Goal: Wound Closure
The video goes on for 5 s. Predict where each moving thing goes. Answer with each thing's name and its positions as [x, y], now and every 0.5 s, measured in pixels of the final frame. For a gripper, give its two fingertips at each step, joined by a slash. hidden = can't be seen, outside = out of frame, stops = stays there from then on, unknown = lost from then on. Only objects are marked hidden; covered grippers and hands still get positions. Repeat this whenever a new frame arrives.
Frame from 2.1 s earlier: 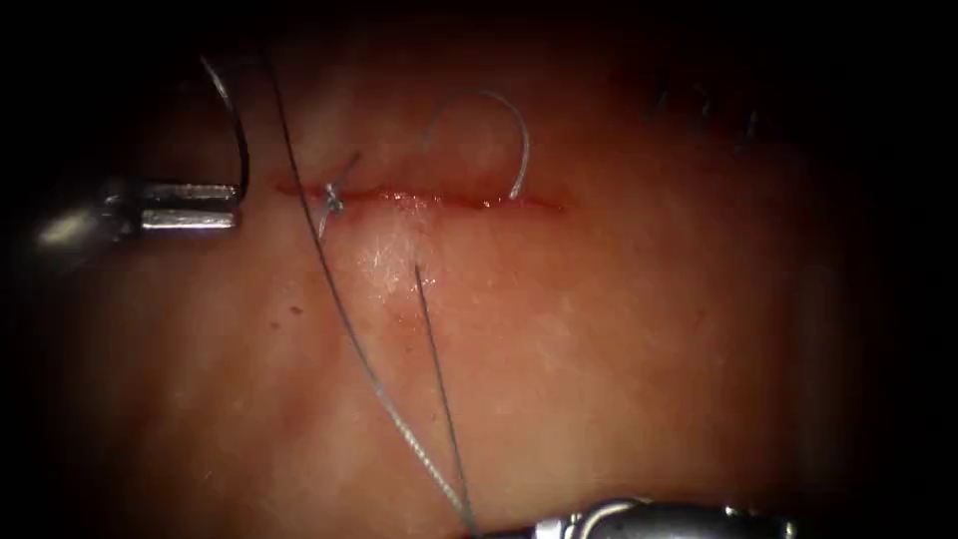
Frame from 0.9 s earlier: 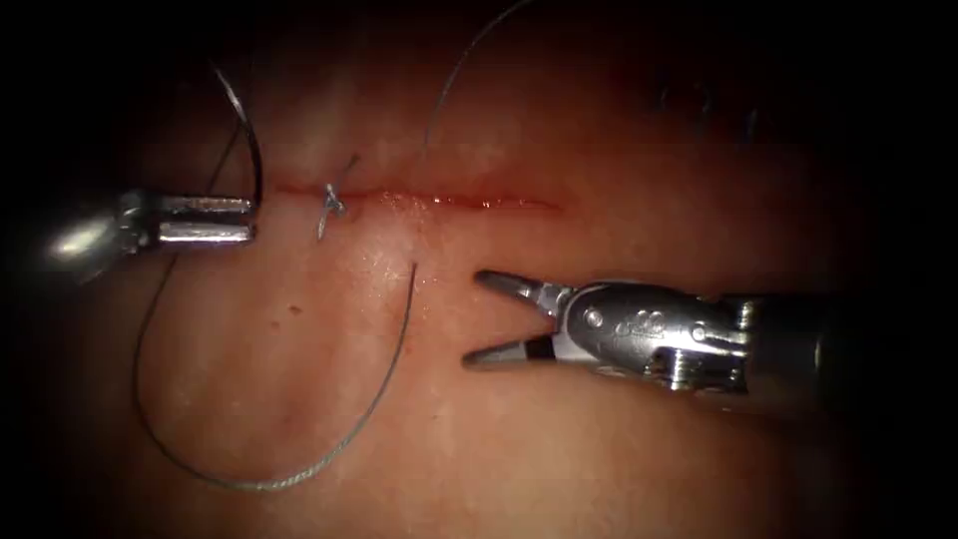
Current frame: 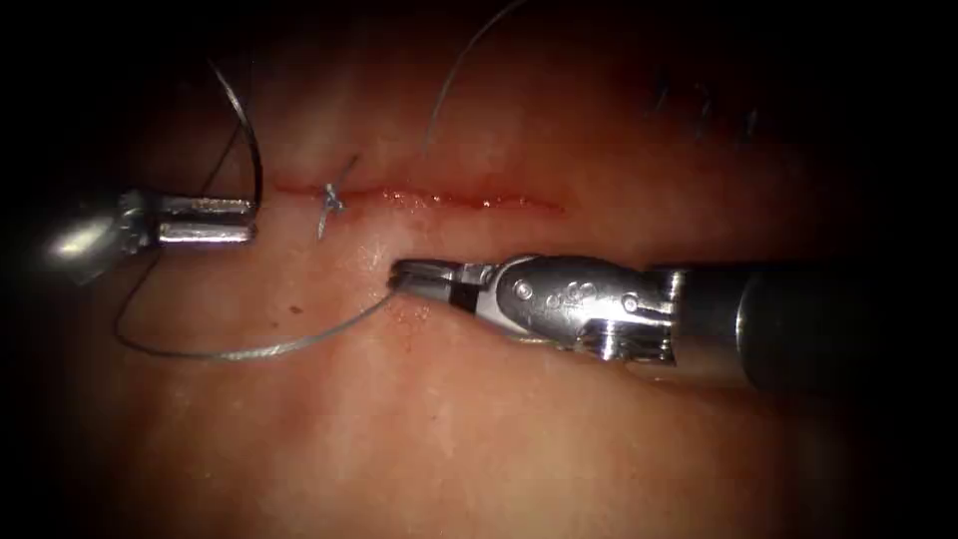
curved suture needle: [245, 133] [245, 133] [199, 154] [152, 174] [105, 195] [109, 229] stops
blue-gray suture thread: [277, 237] [277, 252] [273, 263] [270, 274] [266, 284] [263, 279] [263, 279] [263, 279] [271, 260] [307, 234] [314, 225]
left gripper: [251, 207]/[251, 235] [253, 208]/[253, 235] [198, 207]/[200, 233] [142, 206]/[147, 231] [87, 205]/[94, 229] [67, 247]/[82, 286] outside [229, 359]/[251, 532] [274, 383]/[274, 398] [382, 326]/[382, 344] [397, 304]/[397, 320]
right gripper: [392, 268]/[389, 281] [406, 310]/[404, 323] [437, 300]/[430, 337] [468, 290]/[455, 350] [498, 280]/[481, 364] [491, 281]/[474, 367] [495, 284]/[477, 368] [488, 292]/[470, 376] [493, 287]/[474, 379] [500, 247]/[486, 346] [500, 211]/[486, 311]

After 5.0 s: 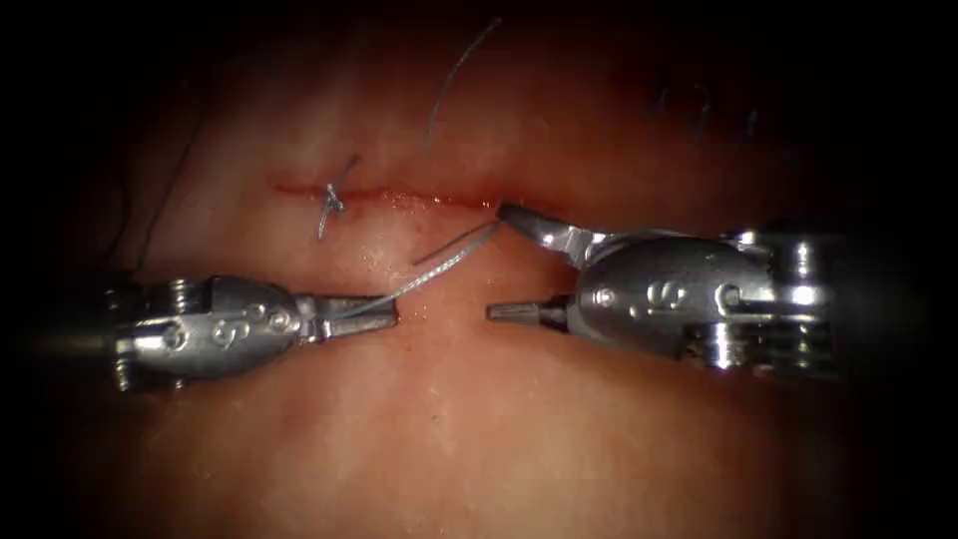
blue-gray suture thread: [314, 225] [324, 227] [345, 238] [357, 238] [361, 233] [365, 228] [366, 218] [380, 201] [407, 183] [426, 179] [436, 176]
left gripper: [397, 304]/[397, 320] [410, 295]/[410, 311] [390, 280]/[394, 323] [292, 201]/[312, 340] [275, 228]/[285, 305] [259, 255]/[259, 269] [261, 234]/[261, 249] [283, 199]/[283, 215] [336, 170]/[336, 186] [391, 180]/[391, 195] [432, 192]/[432, 207]
right gripper: [500, 211]/[486, 311] [461, 226]/[452, 312] [439, 284]/[439, 300] [502, 270]/[502, 289] [510, 268]/[511, 287] [518, 265]/[519, 284] [625, 201]/[618, 248] [625, 149]/[616, 194] [508, 133]/[505, 150] [460, 144]/[458, 160] [421, 147]/[417, 170]

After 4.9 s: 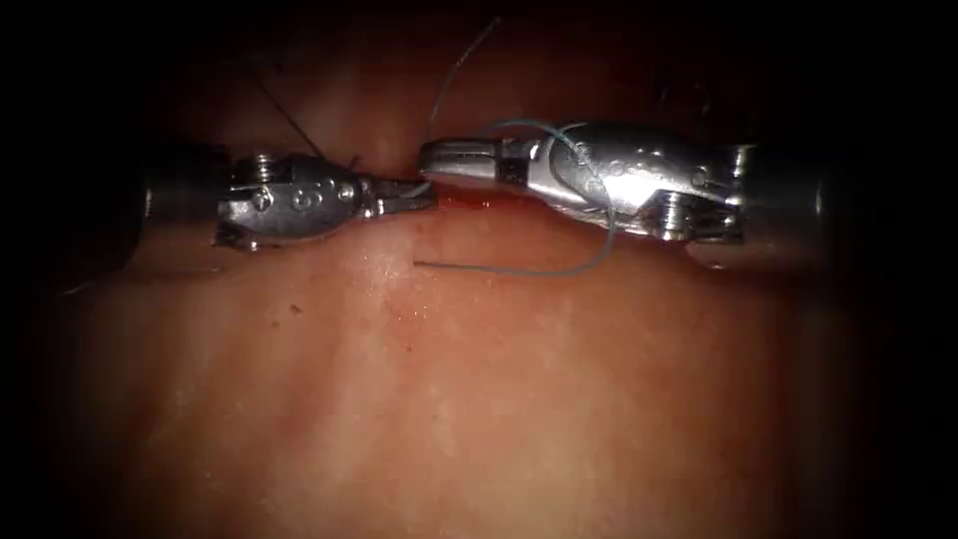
blue-gray suture thread: [442, 177] [415, 173] [393, 165] [392, 152] [392, 157] [392, 166] [394, 163] [399, 157] [403, 155] stops
left gripper: [436, 187]/[436, 202] [419, 212]/[419, 229] [401, 212]/[401, 230] [398, 121]/[398, 139] [418, 77]/[416, 93] [420, 131]/[417, 146] [417, 165]/[415, 178] [424, 192]/[422, 203] [431, 189]/[431, 203] [438, 184]/[438, 200] [442, 170]/[442, 186]
right gripper: [422, 153]/[421, 169] [417, 124]/[400, 174] [409, 105]/[380, 183] [381, 131]/[356, 212] [345, 153]/[322, 237] [336, 146]/[313, 234] [361, 119]/[331, 202] [417, 89]/[374, 159] [449, 83]/[402, 136] [474, 77]/[425, 117] [470, 71]/[423, 109]

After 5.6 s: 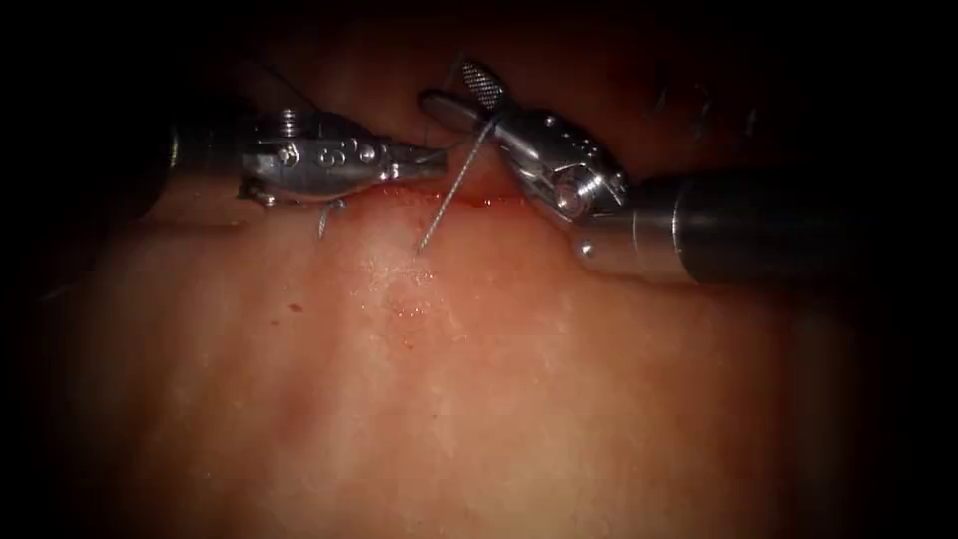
blue-gray suture thread: [410, 147] [406, 143] [401, 140] [395, 135] [406, 147] [415, 156] [413, 159] [412, 165] [408, 171] [406, 177] [415, 185]
left gripper: [446, 153]/[446, 171] [423, 120]/[422, 138] [400, 88]/[399, 105] [373, 45]/[371, 60] outside outside outside outside outside outside outside
right gripper: [465, 64]/[421, 99] [440, 84]/[409, 109] [415, 104]/[398, 120] [393, 134]/[384, 145] [401, 180]/[392, 191] [412, 235]/[403, 247] [395, 258]/[385, 269] [385, 275]/[374, 287] [372, 292]/[362, 304] [364, 304]/[349, 324] [372, 299]/[335, 354]

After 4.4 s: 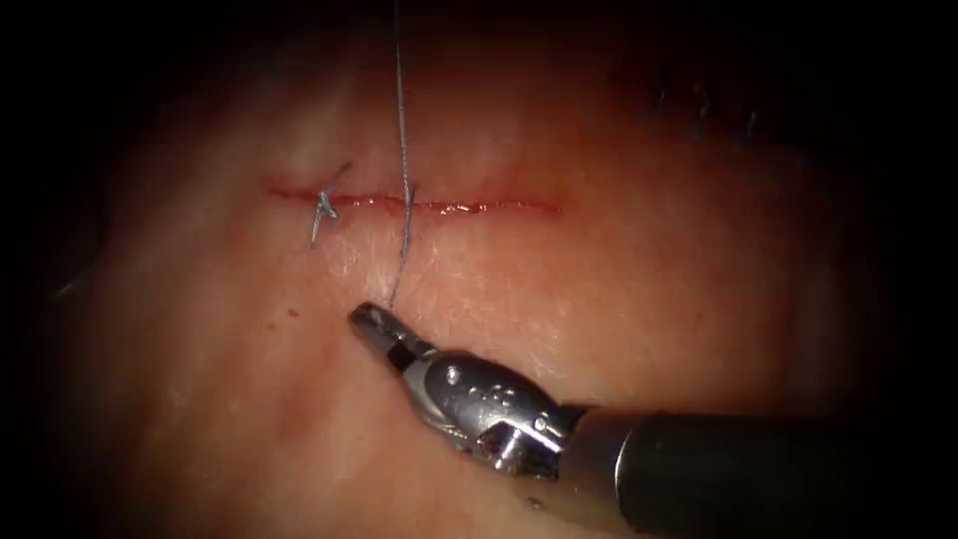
blue-gray suture thread: [404, 175] [414, 184] [414, 186] [400, 178] [392, 172] [396, 181] [399, 183] [410, 181] [414, 186] [414, 192] [415, 198]
left gripper: outside outside outside outside [337, 178]/[335, 198] [383, 199]/[383, 216] [427, 200]/[427, 215] [470, 197]/[470, 212] [474, 199]/[474, 214] [468, 203]/[468, 218] [464, 205]/[464, 220]
right gripper: [362, 305]/[352, 317] [371, 300]/[338, 348] [383, 278]/[342, 345] [402, 231]/[374, 291] [407, 184]/[394, 225] [380, 116]/[375, 135] [380, 96]/[377, 112] [430, 117]/[428, 132] [427, 169]/[444, 197] [409, 226]/[448, 270] [394, 270]/[448, 324]

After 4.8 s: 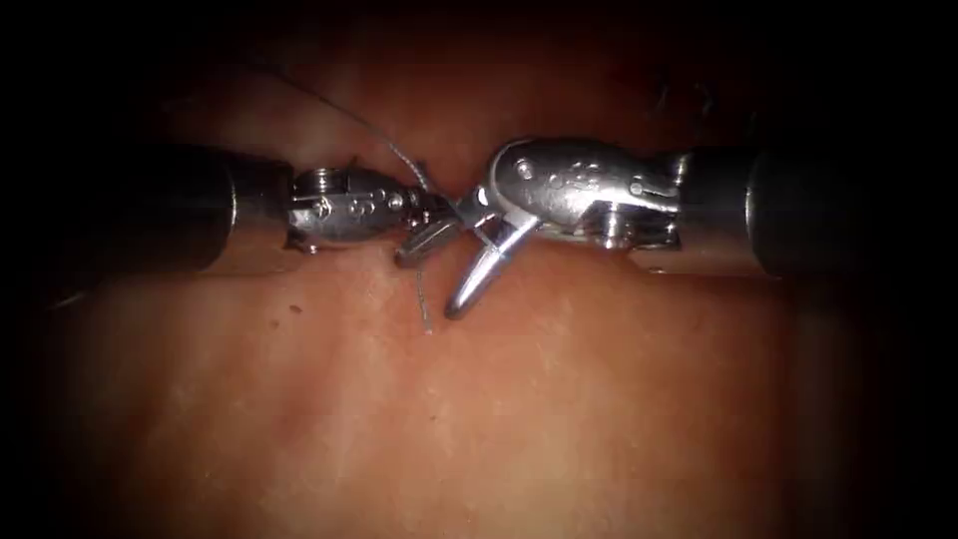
blue-gray suture thread: [415, 196] [416, 201] [416, 203] [414, 202] [397, 202] [373, 207] [356, 255] [316, 316] [311, 324] [318, 328] [334, 329]
left gripper: [464, 205]/[464, 220] [463, 205]/[463, 220] [460, 206]/[460, 221] [455, 208]/[455, 223] [425, 236]/[425, 252] [388, 280]/[388, 296] [343, 398]/[343, 415] outside outside outside outside
right gripper: [398, 260]/[451, 314] [387, 285]/[445, 339] [385, 306]/[433, 348] [396, 323]/[413, 336] [400, 301]/[410, 309] [403, 258]/[413, 266] [410, 156]/[418, 166] [410, 135]/[418, 147] [410, 122]/[417, 134] [416, 98]/[420, 121] [442, 54]/[434, 118]

